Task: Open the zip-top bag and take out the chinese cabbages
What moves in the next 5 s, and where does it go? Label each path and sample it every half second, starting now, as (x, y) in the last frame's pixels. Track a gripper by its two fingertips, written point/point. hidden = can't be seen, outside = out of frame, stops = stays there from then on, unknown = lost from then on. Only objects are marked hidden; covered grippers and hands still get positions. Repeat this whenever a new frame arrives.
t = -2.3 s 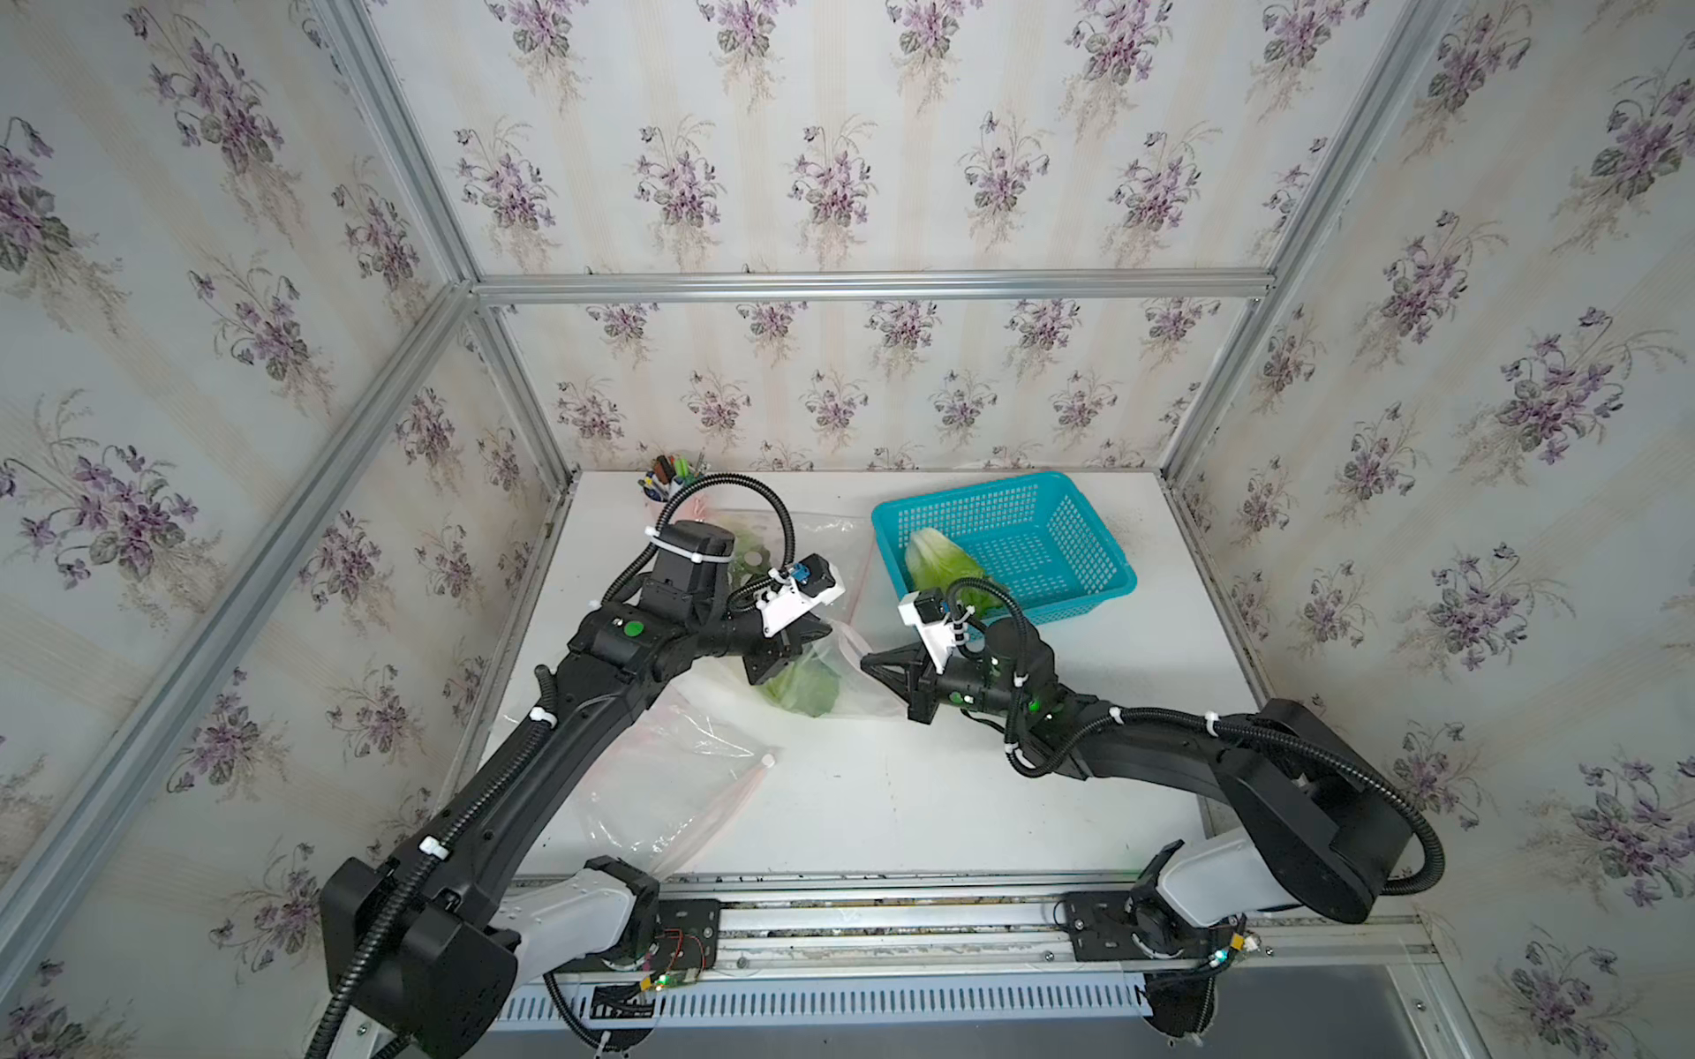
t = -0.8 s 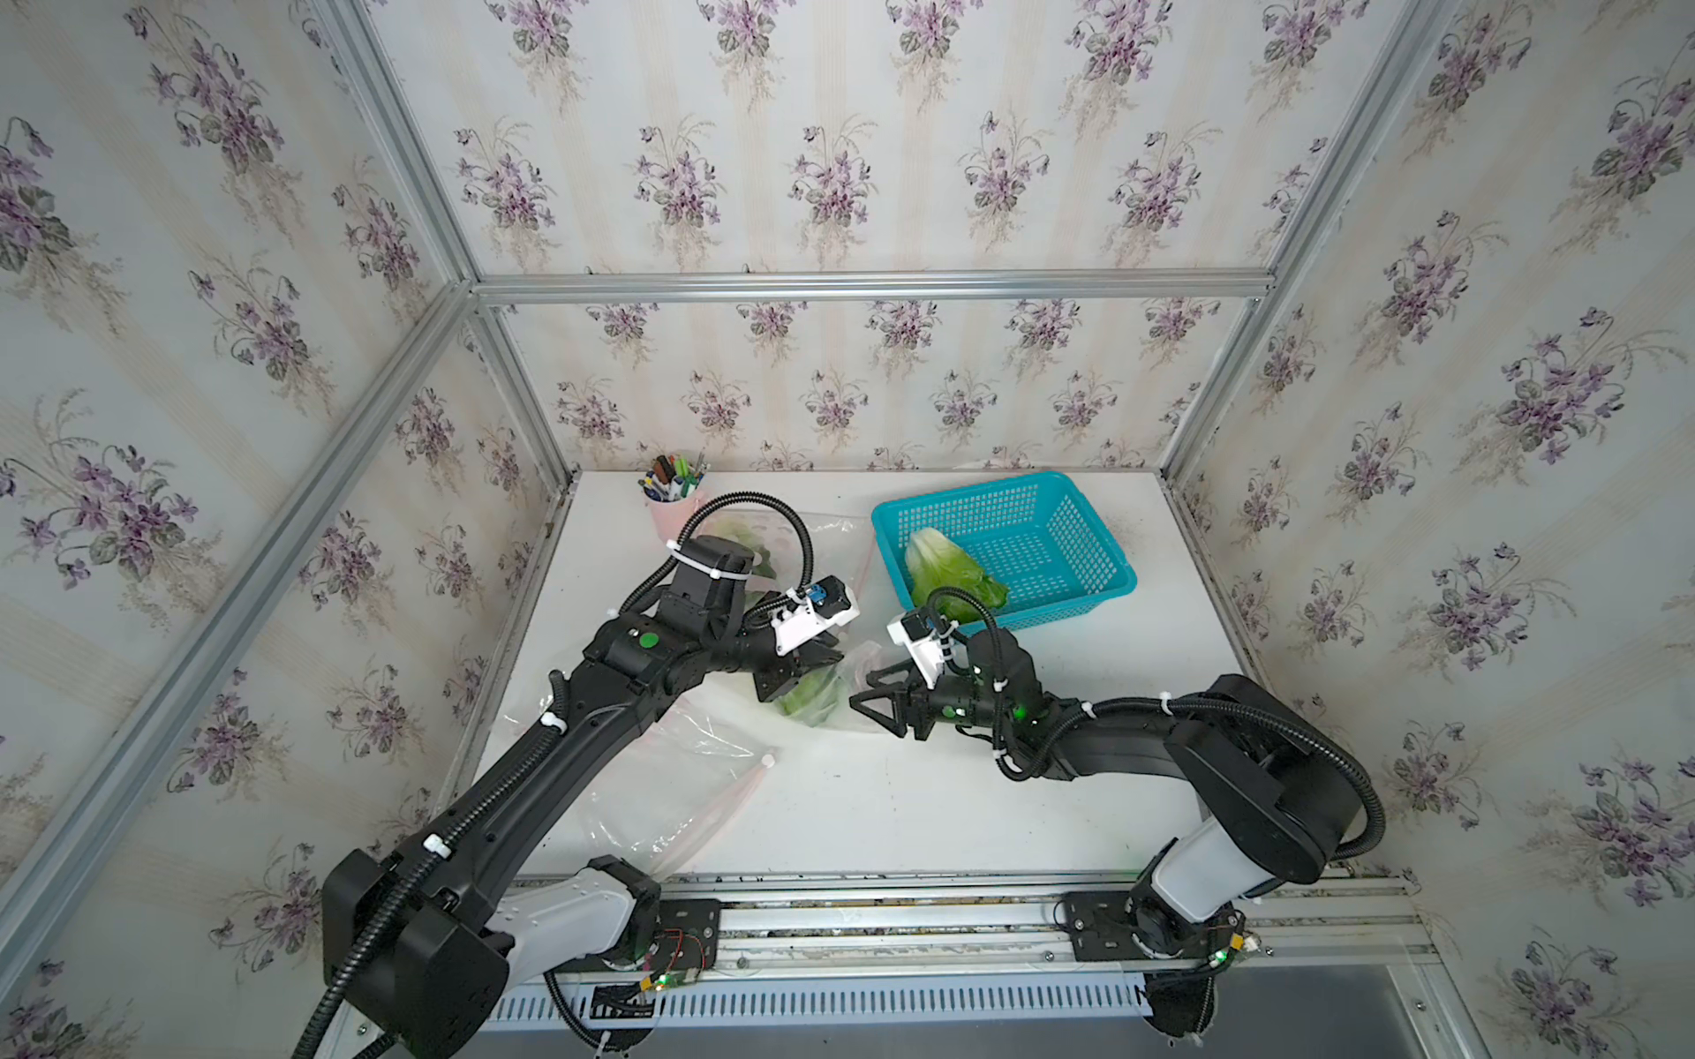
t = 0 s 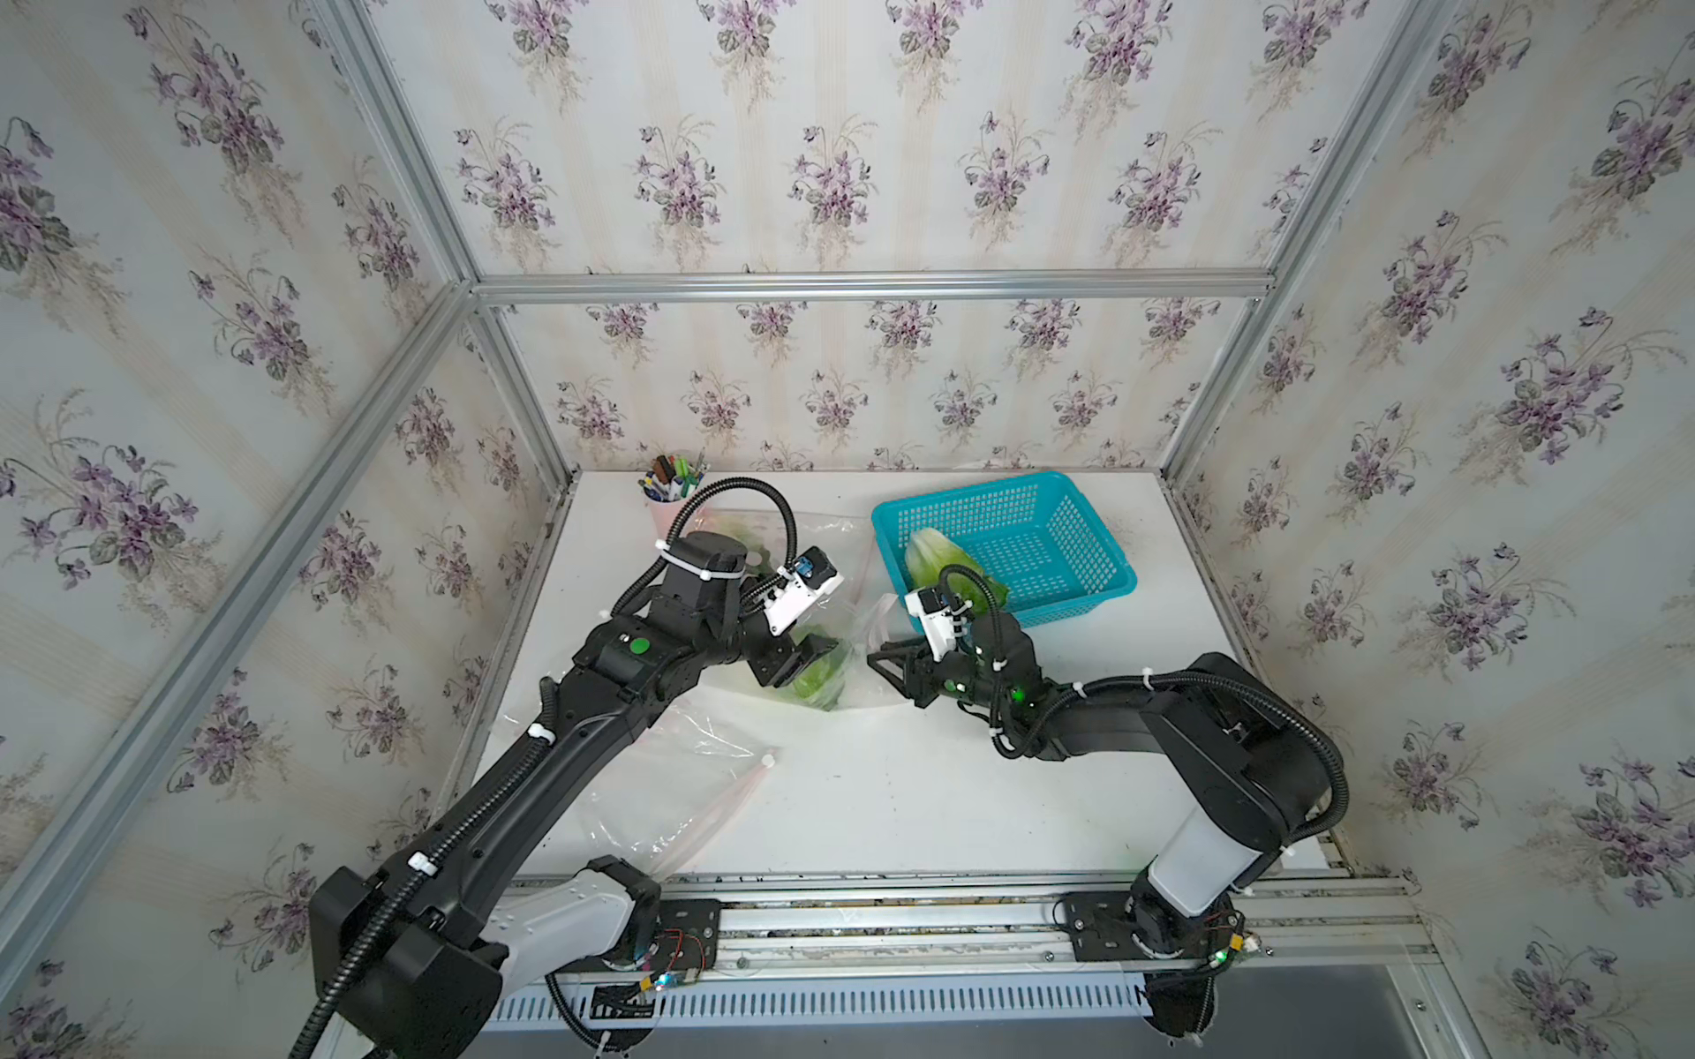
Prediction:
robot's left gripper: (808, 604)/(834, 645) (804, 608)/(832, 645) (807, 611)/(834, 647) (808, 614)/(834, 649) (811, 615)/(836, 651) (819, 618)/(843, 654) (821, 621)/(844, 658) (825, 624)/(848, 662) (849, 663)/(871, 701) (866, 683)/(894, 712) (862, 651)/(895, 665)
robot's right gripper: (869, 658)/(880, 651) (879, 655)/(880, 655) (875, 665)/(893, 646) (871, 651)/(887, 634) (875, 664)/(894, 637) (908, 616)/(923, 592) (902, 639)/(905, 623) (893, 624)/(898, 615) (881, 631)/(883, 622) (891, 634)/(891, 633) (896, 634)/(896, 633)

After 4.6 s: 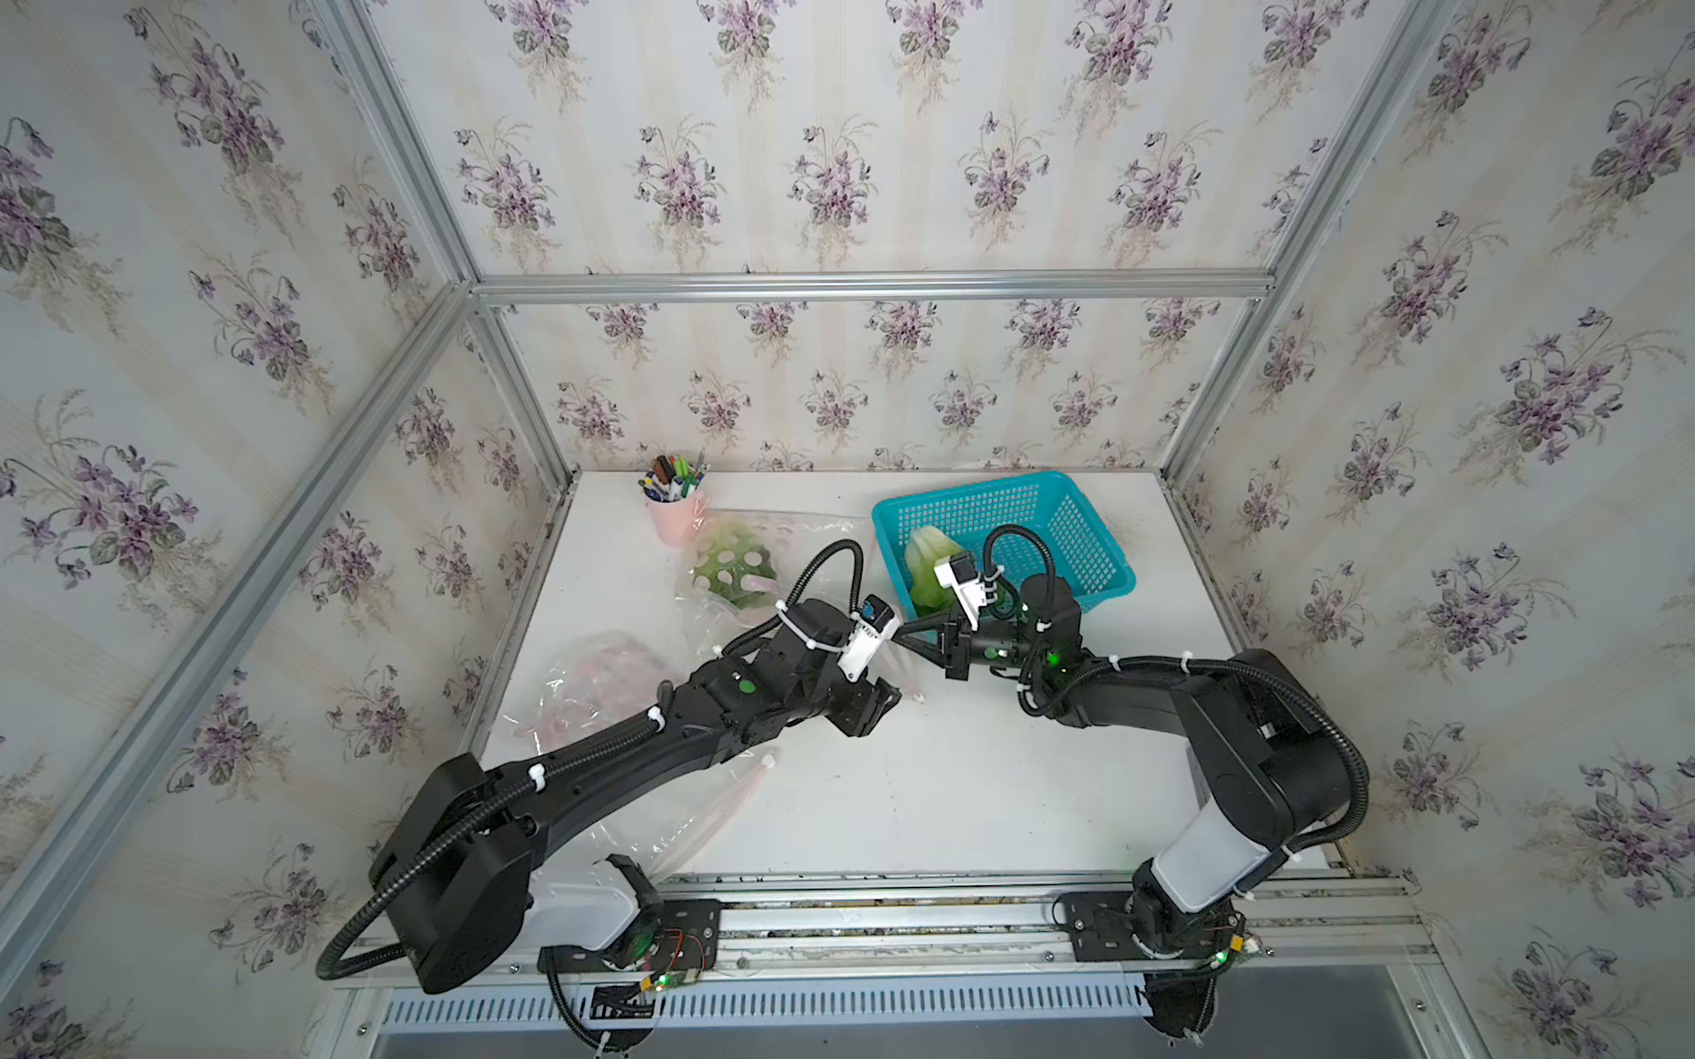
robot's left gripper: (866, 673)/(898, 698) (864, 645)/(896, 658) (877, 633)/(900, 641) (877, 629)/(899, 638) (871, 631)/(902, 647) (836, 636)/(871, 659) (811, 639)/(861, 671) (761, 626)/(827, 652) (714, 633)/(781, 639) (710, 639)/(751, 630) (747, 635)/(748, 634)
robot's right gripper: (893, 633)/(894, 632) (895, 635)/(895, 634) (895, 632)/(895, 631) (899, 628)/(902, 624) (926, 620)/(932, 616) (920, 638)/(921, 637) (908, 615)/(909, 615) (892, 618)/(894, 616) (869, 638)/(884, 630) (835, 656)/(854, 644) (816, 652)/(840, 641)

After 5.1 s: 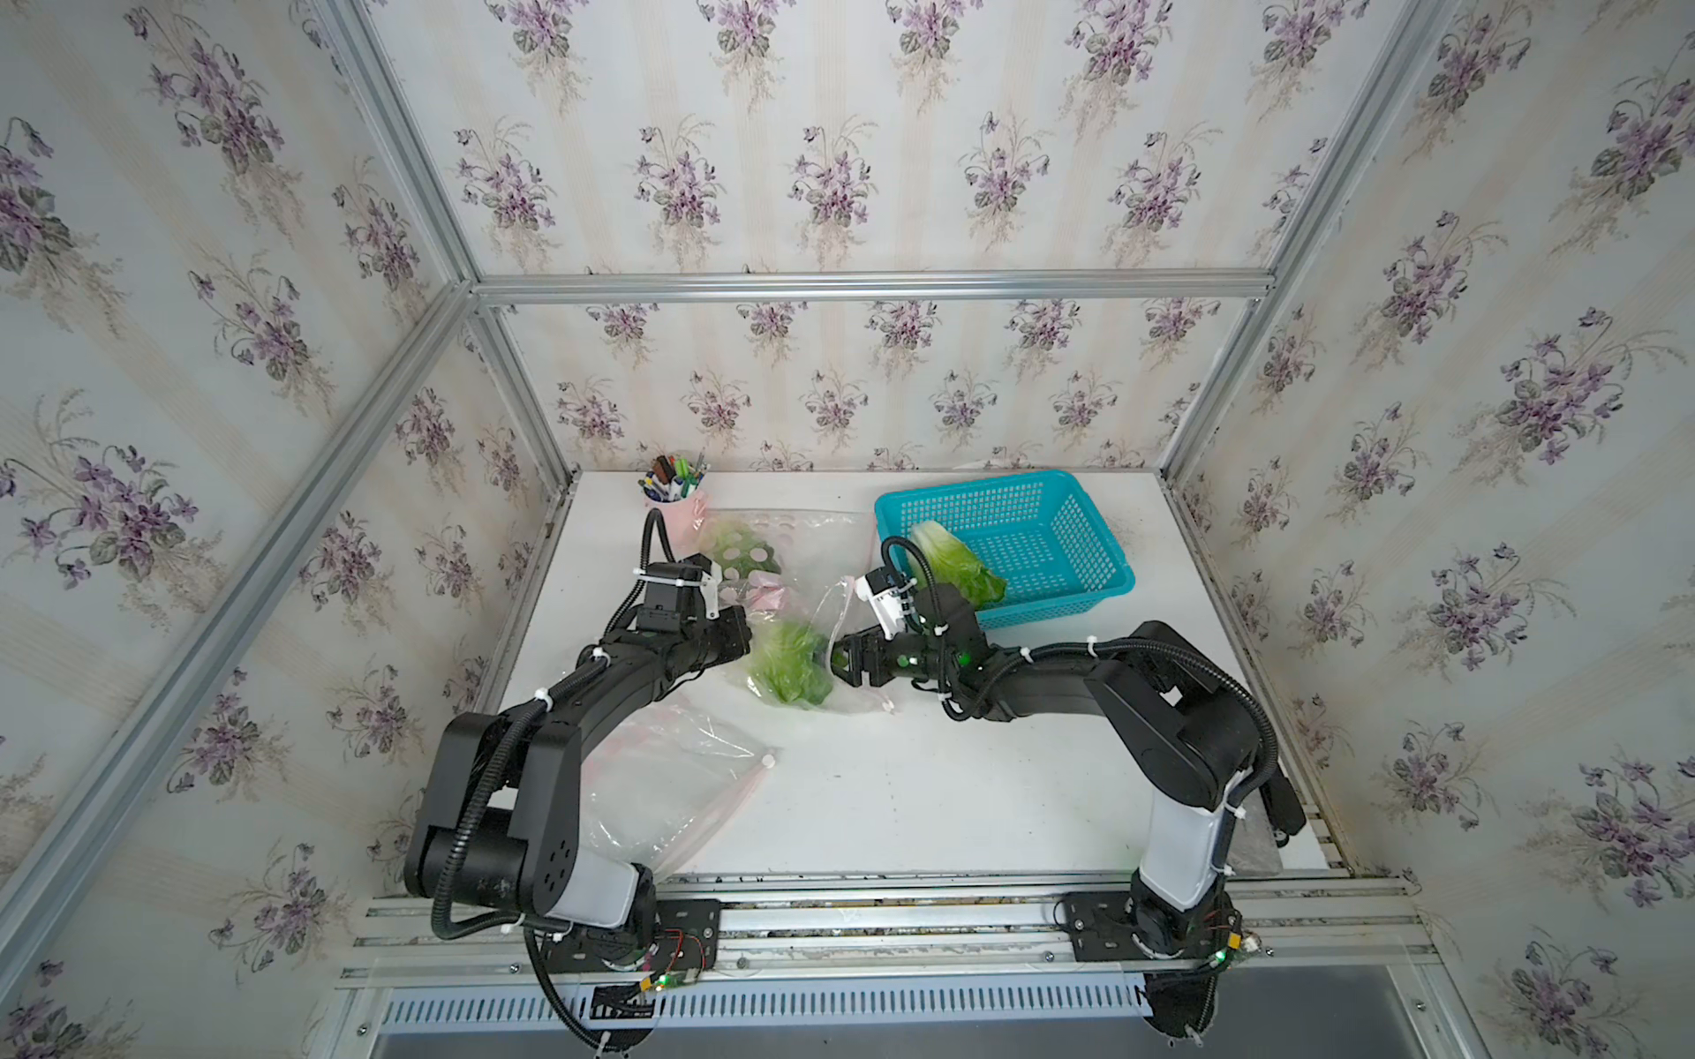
chinese cabbage: (787, 665) (792, 667) (797, 667) (800, 659) (803, 657) (819, 657) (829, 657) (873, 649) (935, 606) (997, 552) (1039, 520)
robot's left gripper: (749, 635)/(751, 634) (755, 637)/(756, 637) (757, 638)/(758, 638) (759, 636)/(761, 636) (763, 636)/(764, 635) (736, 641)/(786, 628) (765, 628)/(794, 612) (764, 628)/(765, 628) (756, 631)/(758, 631) (734, 638)/(735, 638) (704, 625)/(748, 612)
robot's right gripper: (815, 655)/(840, 645) (821, 664)/(847, 658) (827, 671)/(854, 666) (826, 667)/(850, 653) (806, 666)/(827, 651) (836, 666)/(837, 665) (846, 670)/(846, 669) (884, 661)/(885, 660) (949, 627)/(949, 627) (991, 592)/(992, 592) (1058, 540)/(1060, 540)

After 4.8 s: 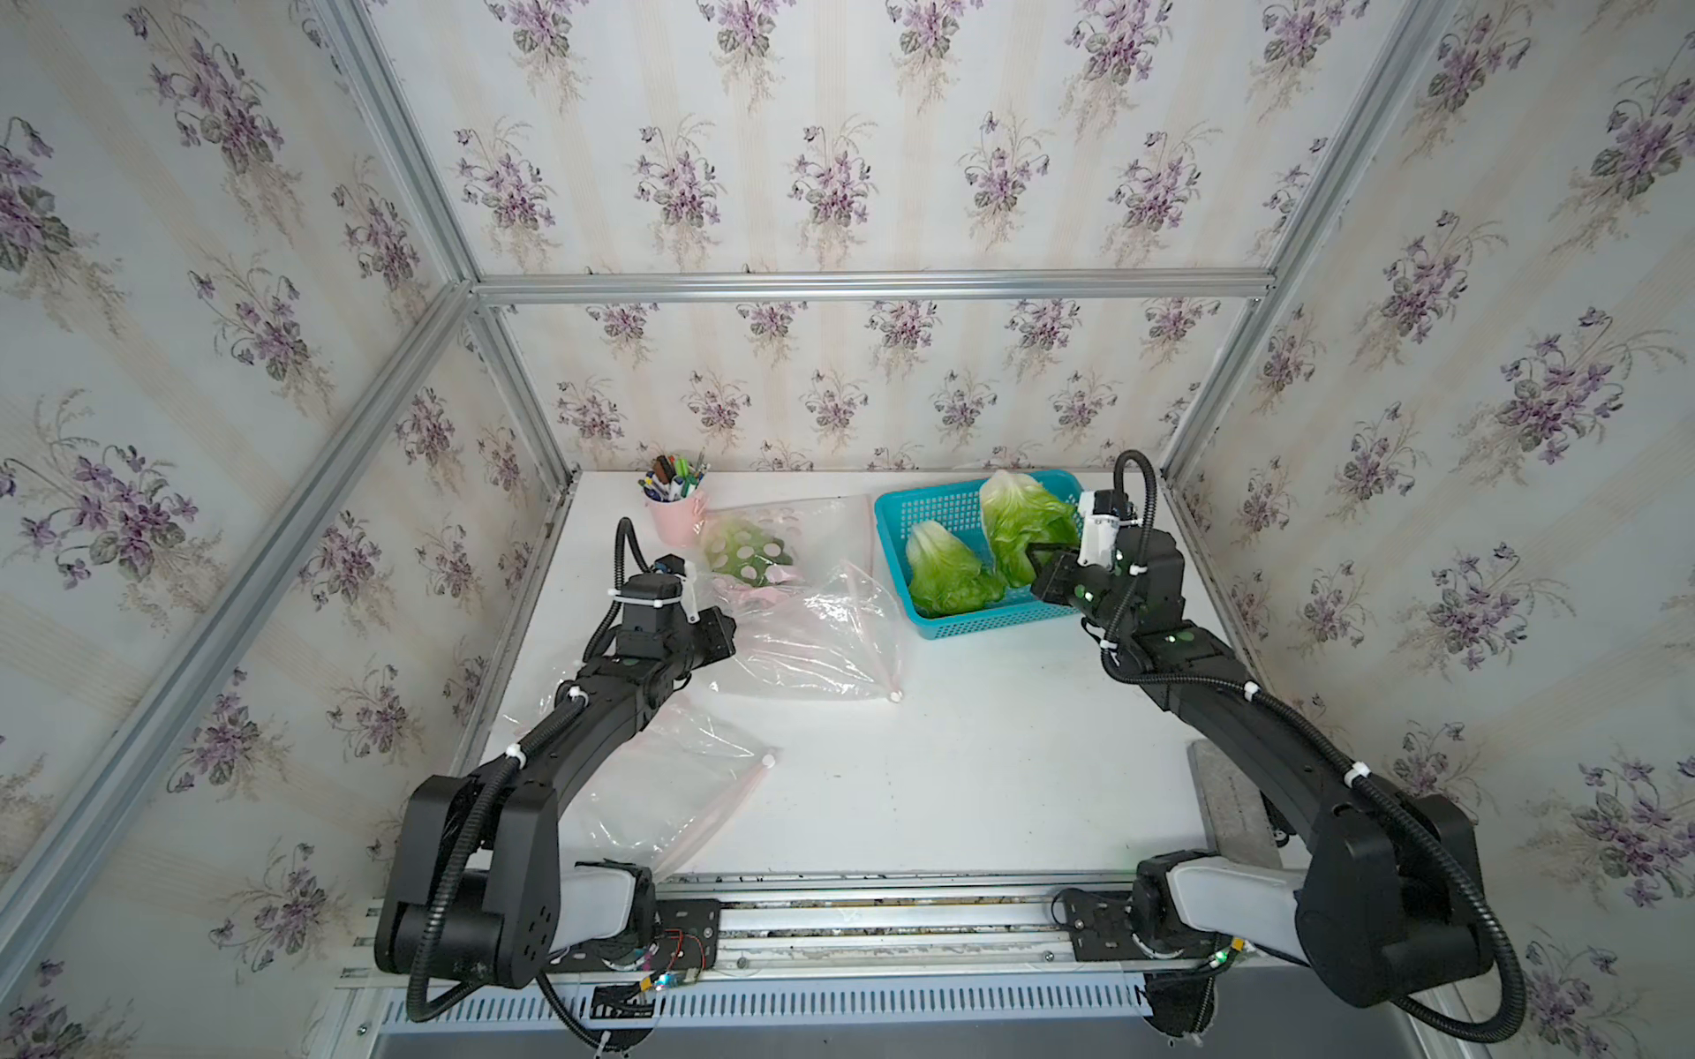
robot's left gripper: (725, 627)/(734, 623) (692, 618)/(748, 603) (687, 614)/(746, 602) (695, 614)/(752, 604) (698, 614)/(756, 606) (699, 616)/(756, 608) (700, 615)/(758, 607) (690, 590)/(749, 585) (691, 585)/(749, 575) (723, 559)/(773, 550) (819, 536)/(855, 534)
robot's right gripper: (1032, 548)/(1033, 548) (1073, 519)/(1074, 519) (1044, 497)/(1046, 497) (1029, 518)/(1030, 518) (971, 514)/(1015, 514) (942, 505)/(989, 509) (948, 480)/(988, 483) (938, 443)/(983, 439) (1014, 398)/(1072, 388) (1041, 571)/(1110, 556) (1002, 585)/(1056, 578)

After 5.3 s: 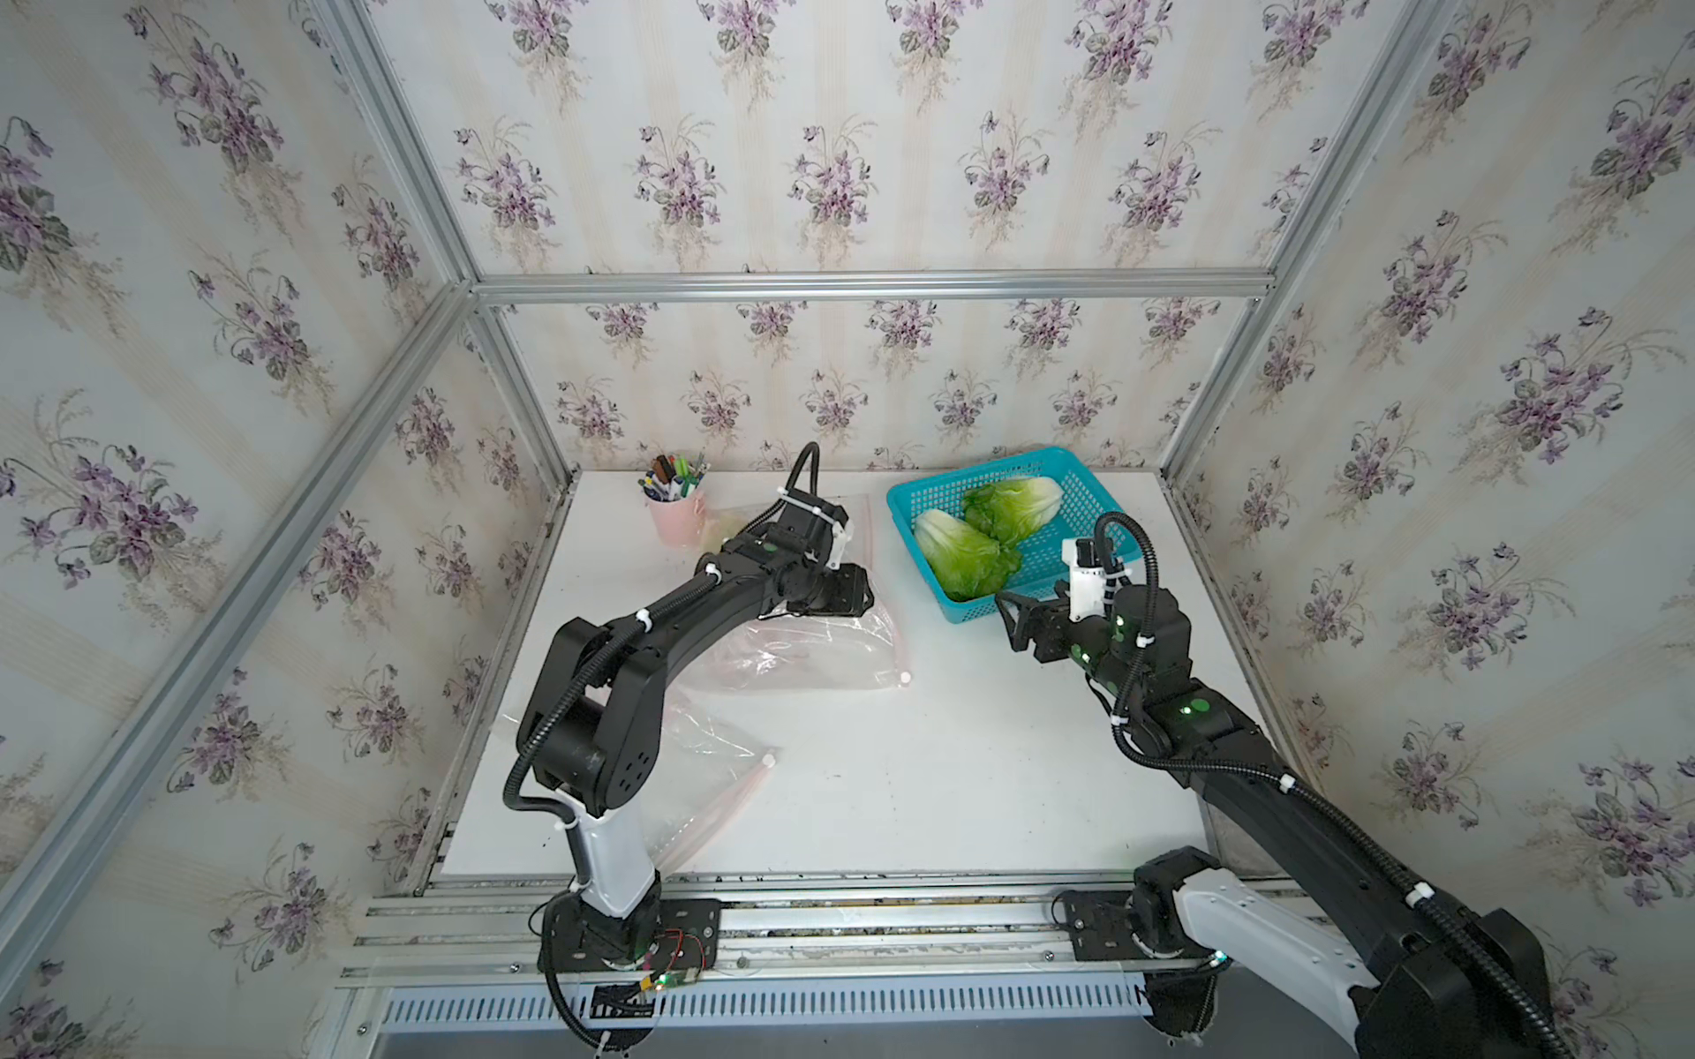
clear zip-top bag with pink dots: (808, 633) (795, 642) (781, 651) (776, 677) (783, 729) (787, 760) stops
clear zip-top bag with pink seal: (638, 755) (630, 756) (622, 757) (613, 757) (602, 757) stops
robot's left gripper: (842, 601)/(872, 602) (773, 658)/(796, 657) (695, 602)/(759, 594) (788, 562)/(829, 555) (834, 658)/(860, 651) (816, 644)/(869, 626) (838, 605)/(854, 590) (824, 566)/(825, 566) (828, 635)/(863, 607) (839, 592)/(859, 574) (833, 557)/(835, 555)
robot's right gripper: (1000, 594)/(1054, 587) (994, 601)/(1047, 594) (993, 607)/(1045, 600) (997, 614)/(1042, 610) (995, 623)/(1038, 620) stops

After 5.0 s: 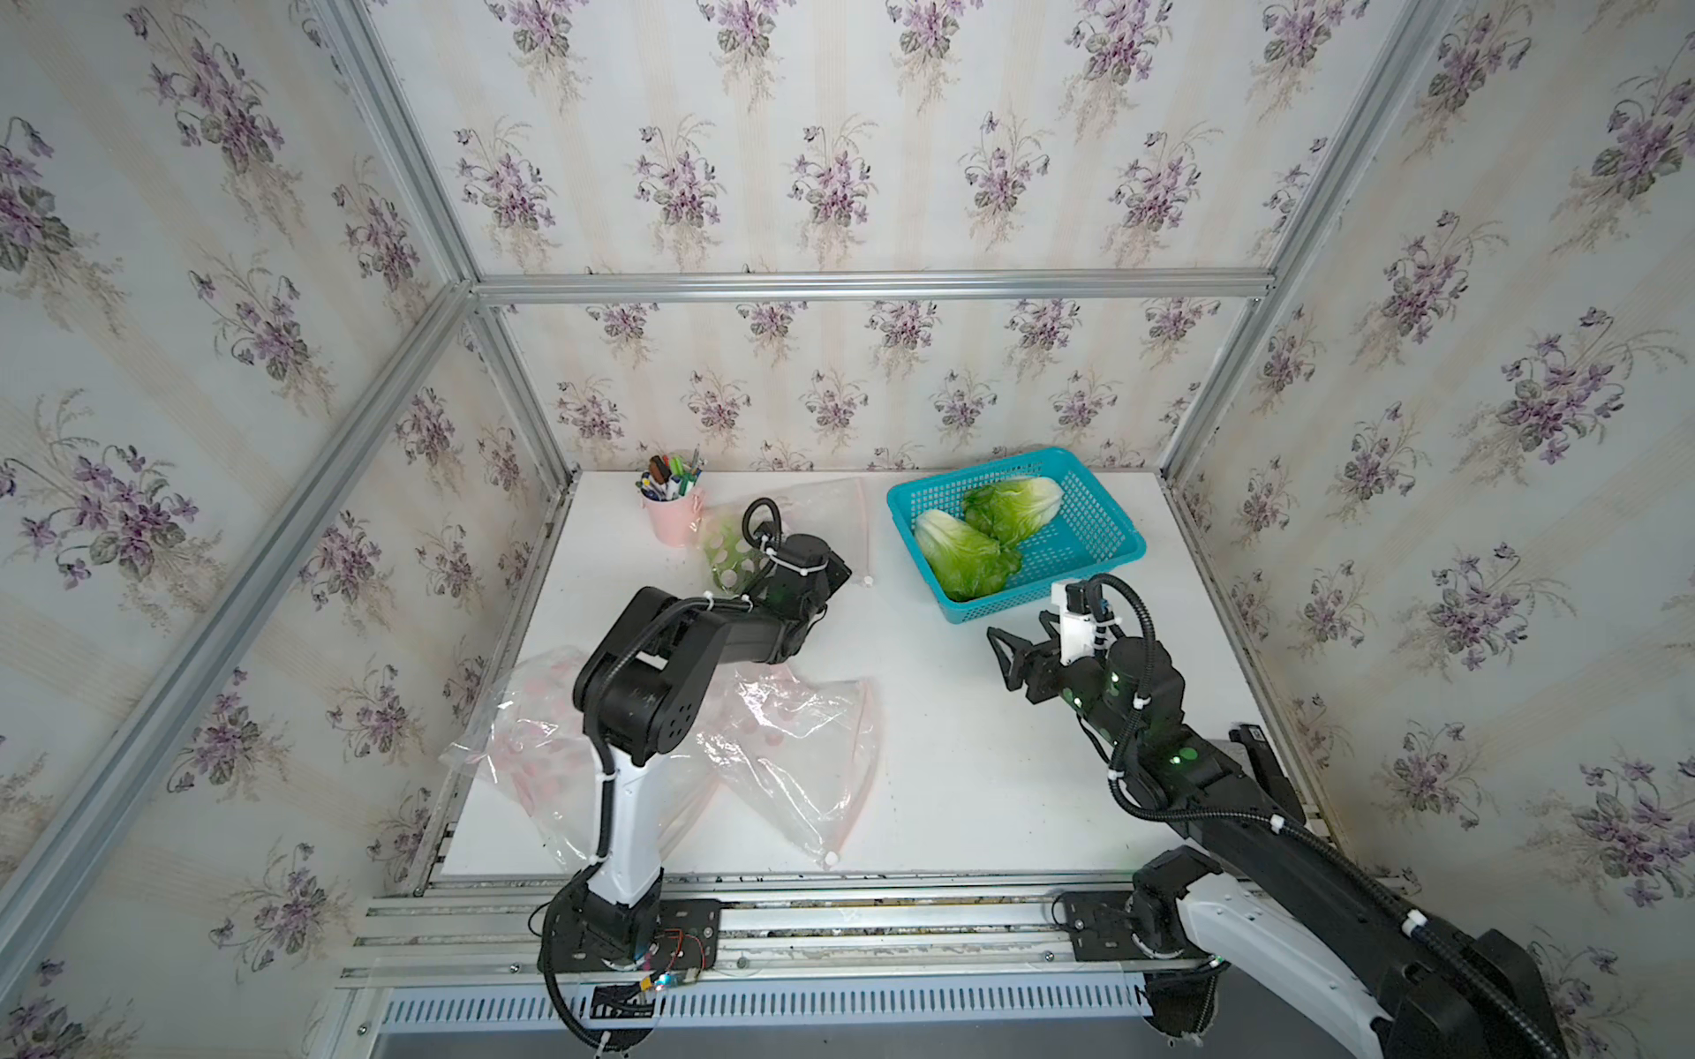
clear zip-top bag with pink dots: (787, 755) (787, 751) (787, 748) (787, 747) (790, 751) (803, 773) (804, 788) (805, 794) (807, 799) (810, 810) (810, 813)
clear zip-top bag with pink dots: (784, 540) (789, 560) (795, 580) (797, 589) (795, 594) (789, 601) (798, 614) stops
chinese cabbage: (734, 551) (734, 562) (734, 573) (734, 578) (732, 582) (726, 595) (726, 618) (726, 627) (727, 627) (740, 639) (750, 646)
robot's left gripper: (833, 557)/(835, 555) (799, 588)/(800, 587) (799, 602)/(800, 600) (802, 604)/(804, 602) (799, 613)/(810, 607) (771, 568)/(815, 581) (786, 559)/(820, 591) (792, 570)/(829, 610) (797, 580)/(828, 625) (829, 604)/(846, 647) (858, 610)/(867, 635)
robot's right gripper: (991, 630)/(1037, 617) (887, 671)/(922, 620) (831, 658)/(854, 608) (825, 649)/(832, 631) (826, 630)/(827, 627) (854, 622)/(855, 620) (903, 694)/(924, 653) (894, 684)/(909, 646) (878, 650)/(880, 648) (888, 605)/(890, 603) (879, 616)/(880, 614)

